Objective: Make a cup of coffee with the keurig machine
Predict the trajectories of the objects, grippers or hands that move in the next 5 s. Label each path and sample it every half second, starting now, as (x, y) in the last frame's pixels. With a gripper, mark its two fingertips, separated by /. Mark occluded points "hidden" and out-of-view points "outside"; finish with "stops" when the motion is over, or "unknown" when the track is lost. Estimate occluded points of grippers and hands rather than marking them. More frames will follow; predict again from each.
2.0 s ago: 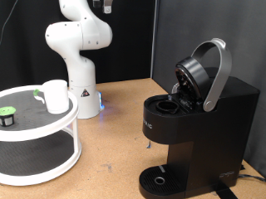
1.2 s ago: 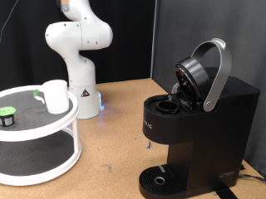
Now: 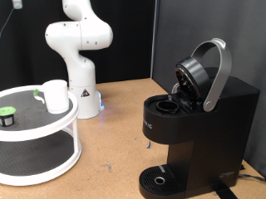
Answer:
white robot gripper: (17, 2)/(18, 8) (0, 10)/(4, 15) (0, 12)/(2, 16) (0, 14)/(3, 18) (0, 18)/(7, 21) (0, 29)/(5, 30) (0, 40)/(2, 41) (0, 50)/(1, 49) (0, 66)/(3, 65) (0, 82)/(6, 80) (0, 94)/(10, 92)

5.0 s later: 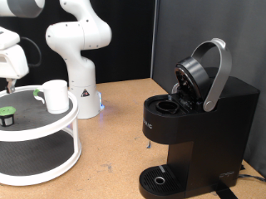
coffee pod with green lid: (7, 116) (7, 116) (7, 116) (7, 116) (7, 116) (7, 116) (5, 116) (3, 113) (1, 106) (1, 92) (3, 84)
white robot gripper: (0, 94)/(10, 92) (0, 101)/(17, 99) (0, 103)/(19, 101) (0, 110)/(20, 108) (0, 115)/(21, 112) (0, 116)/(21, 113) (0, 117)/(16, 115) (0, 115)/(13, 112) (0, 108)/(10, 105) (0, 93)/(9, 89) (0, 86)/(12, 81)

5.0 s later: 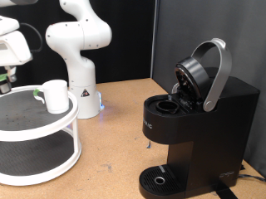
coffee pod with green lid: (3, 84) (29, 85) (42, 87) (67, 81) (83, 78) (106, 66) (121, 64) (133, 59) (142, 57) (145, 62) (146, 66)
white robot gripper: (0, 86)/(12, 81) (21, 85)/(38, 79) (34, 86)/(52, 80) (59, 80)/(74, 72) (76, 77)/(90, 70) (99, 64)/(112, 59) (115, 61)/(127, 58) (128, 56)/(140, 54) (138, 53)/(150, 54) (141, 58)/(153, 59) (143, 61)/(155, 64)

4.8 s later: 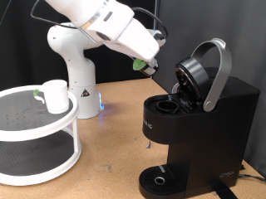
coffee pod with green lid: (146, 67) (146, 64) (153, 76) (159, 86) (162, 94) (164, 102) (165, 104) (166, 103) (166, 103) (166, 103) (168, 104)
white robot gripper: (143, 63)/(155, 65) (144, 60)/(155, 63) (151, 72)/(162, 76) (157, 82)/(170, 87) (161, 90)/(174, 96) (164, 98)/(177, 104) (161, 97)/(179, 107) (158, 93)/(182, 106) (157, 86)/(182, 97) (151, 87)/(176, 99) (150, 89)/(176, 101)

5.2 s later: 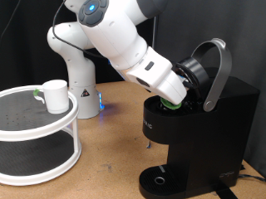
white robot gripper: (151, 91)/(177, 103) (152, 87)/(178, 99) (149, 84)/(176, 94) (147, 83)/(175, 92) (145, 82)/(175, 91) (143, 82)/(175, 90) (143, 84)/(174, 89) (145, 79)/(171, 86) (147, 74)/(170, 81) (136, 51)/(157, 54) (130, 43)/(149, 46)

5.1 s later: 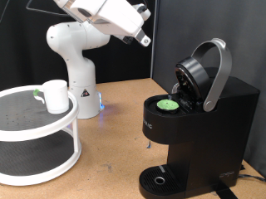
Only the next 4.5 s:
white robot gripper: (129, 42)/(148, 44) (141, 39)/(161, 39) (160, 35)/(182, 36) (178, 32)/(204, 32) (175, 23)/(201, 30) (191, 15)/(219, 17) (202, 15)/(230, 18) (210, 23)/(237, 27) (217, 31)/(236, 35) (224, 37)/(230, 40)

